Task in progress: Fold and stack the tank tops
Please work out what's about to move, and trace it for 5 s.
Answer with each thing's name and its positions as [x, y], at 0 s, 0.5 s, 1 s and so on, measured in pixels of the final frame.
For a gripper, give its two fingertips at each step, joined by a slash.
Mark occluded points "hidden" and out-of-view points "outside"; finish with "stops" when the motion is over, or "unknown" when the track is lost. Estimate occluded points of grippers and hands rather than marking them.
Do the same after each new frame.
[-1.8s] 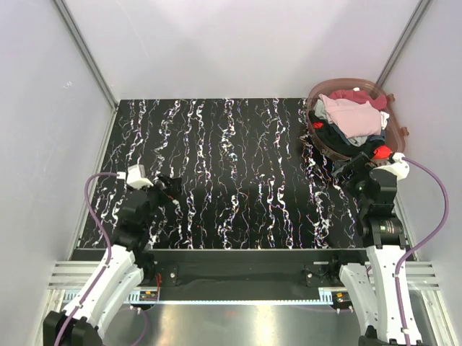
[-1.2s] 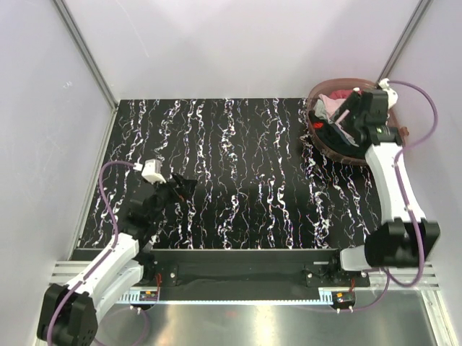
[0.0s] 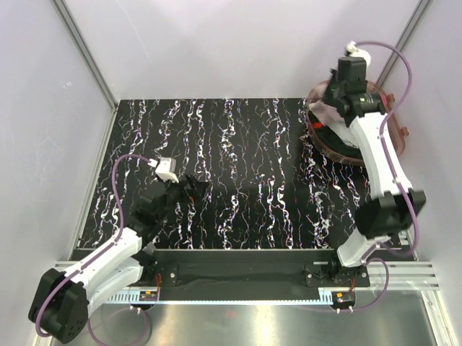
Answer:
pink tank top: [338, 112] [212, 137] [204, 206] [204, 207] [203, 206] [239, 149] [262, 142] [305, 143] [277, 142] [255, 177] [257, 192]
robot's left gripper: [188, 181]/[208, 182] [177, 176]/[198, 175] [169, 186]/[191, 181] [164, 184]/[187, 179] [164, 184]/[187, 179] [165, 184]/[187, 179] [166, 185]/[188, 180] [171, 185]/[194, 181] [173, 177]/[195, 175] [173, 177]/[195, 176] [177, 181]/[199, 180]
robot's right gripper: [327, 95]/[327, 95] [274, 87]/[291, 84] [261, 181]/[275, 180] [242, 192]/[254, 190] [246, 191]/[246, 191] [289, 98]/[289, 98] [307, 74]/[307, 74] [337, 75]/[337, 75] [287, 69]/[287, 69] [306, 143]/[306, 143] [295, 165]/[306, 168]

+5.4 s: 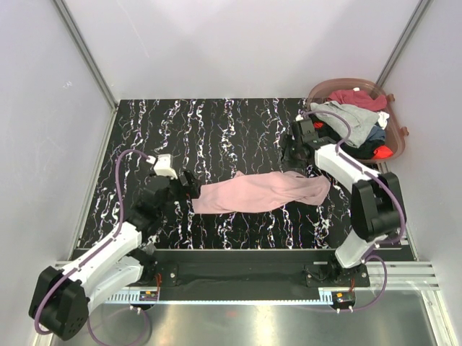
pink tank top: [260, 192] [260, 192] [260, 192] [260, 192] [260, 192] [260, 192] [260, 192] [258, 191] [252, 180] [234, 157] [233, 163]
robot's left gripper: [178, 182]/[200, 181] [180, 183]/[202, 182] [180, 182]/[203, 181] [180, 183]/[202, 182] [184, 185]/[205, 183] [188, 187]/[203, 186] [196, 190]/[199, 189] [196, 184]/[196, 184] [188, 170]/[188, 170] [169, 145]/[169, 145] [161, 148]/[161, 148]
robot's right gripper: [278, 163]/[289, 166] [272, 169]/[276, 170] [272, 171]/[280, 172] [275, 178]/[275, 178] [275, 179]/[286, 179] [271, 170]/[283, 170] [272, 174]/[278, 174] [278, 171]/[278, 171] [278, 153]/[278, 153] [289, 122]/[289, 122] [288, 130]/[288, 130]

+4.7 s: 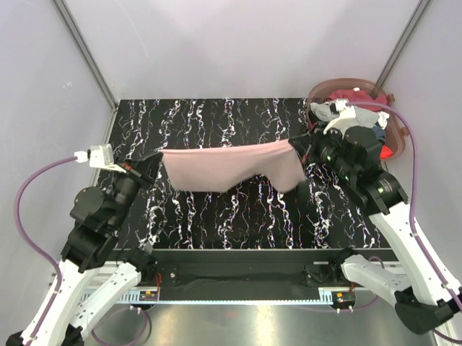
pink tank top: [234, 166] [232, 161] [225, 136] [223, 168] [230, 185] [234, 180] [234, 180] [234, 180] [234, 180] [228, 180] [217, 182]
robot's left gripper: [160, 151]/[160, 151] [168, 136]/[168, 136] [150, 109]/[150, 109] [121, 142]/[121, 142] [165, 139]/[165, 139] [156, 148]/[175, 137] [180, 204]/[197, 198] [187, 227]/[201, 221] [191, 228]/[201, 224] [188, 219]/[188, 219] [157, 210]/[157, 210]
robot's right gripper: [292, 139]/[292, 139] [278, 121]/[278, 121] [279, 99]/[279, 99] [290, 132]/[290, 132] [266, 124]/[267, 125] [271, 137]/[284, 139] [283, 188]/[291, 190] [277, 194]/[284, 195] [277, 198]/[282, 198] [272, 204]/[272, 204] [270, 193]/[281, 194]

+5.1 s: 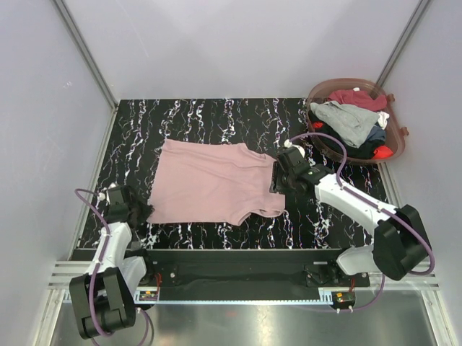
pink tank top: [213, 183] [212, 182] [212, 182] [213, 182] [212, 182] [210, 183] [210, 183] [210, 183] [210, 185] [213, 184] [226, 183]
robot's left gripper: [152, 209]/[152, 209] [149, 205]/[150, 204] [149, 204]/[149, 204] [148, 203]/[148, 203] [146, 202]/[147, 201] [135, 205]/[150, 187] [172, 176]/[191, 167] [211, 169]/[226, 165] [220, 167]/[232, 165] [220, 171]/[231, 169] [210, 173]/[221, 170]
robot's right gripper: [271, 189]/[283, 191] [274, 210]/[285, 211] [276, 214]/[283, 215] [290, 201]/[292, 201] [283, 202]/[291, 202] [274, 184]/[287, 185] [275, 152]/[286, 158] [270, 161]/[275, 163] [251, 172]/[251, 172] [275, 164]/[275, 164] [288, 161]/[296, 164]

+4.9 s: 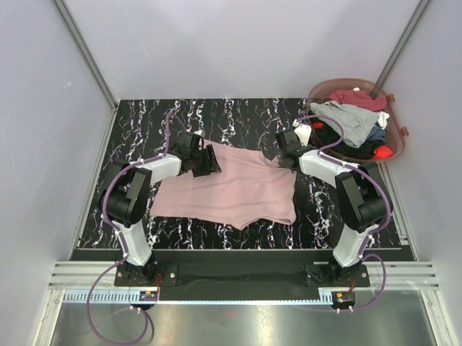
pink tank top: [226, 183] [226, 183] [226, 183] [228, 180] [235, 176] [235, 176] [235, 175] [235, 175] [235, 174] [236, 171] [234, 165]
robot's left gripper: [210, 173]/[221, 170] [209, 169]/[219, 167] [208, 168]/[218, 166] [208, 168]/[217, 166] [199, 168]/[209, 165] [167, 155]/[184, 145] [169, 143]/[186, 133] [174, 143]/[185, 136] [178, 136]/[187, 130] [186, 135]/[187, 135] [179, 125]/[179, 125]
robot's right gripper: [288, 161]/[296, 164] [282, 154]/[291, 156] [274, 160]/[281, 161] [284, 154]/[284, 154] [287, 146]/[295, 147] [265, 135]/[275, 138] [257, 140]/[268, 142] [261, 138]/[261, 138] [260, 130]/[260, 130] [261, 129]/[261, 129] [265, 126]/[265, 126]

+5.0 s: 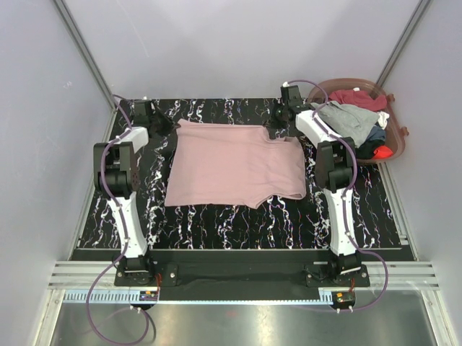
pink tank top: [234, 165] [233, 163] [232, 161] [232, 161] [232, 161] [225, 166] [218, 169] [215, 169] [216, 169] [219, 172] [219, 172]
robot's left gripper: [179, 125]/[179, 125] [178, 123]/[186, 114] [155, 138]/[171, 124] [156, 191]/[170, 179] [163, 194]/[170, 189] [154, 194]/[155, 194] [147, 198]/[147, 198] stops
robot's right gripper: [265, 126]/[265, 126] [259, 118]/[269, 123] [273, 134]/[283, 137] [280, 172]/[292, 175] [286, 171]/[297, 174] [291, 151]/[302, 155] [282, 150]/[293, 154] [278, 147]/[288, 151] [290, 152]/[290, 152] [291, 152]/[300, 155] [276, 132]/[287, 136]

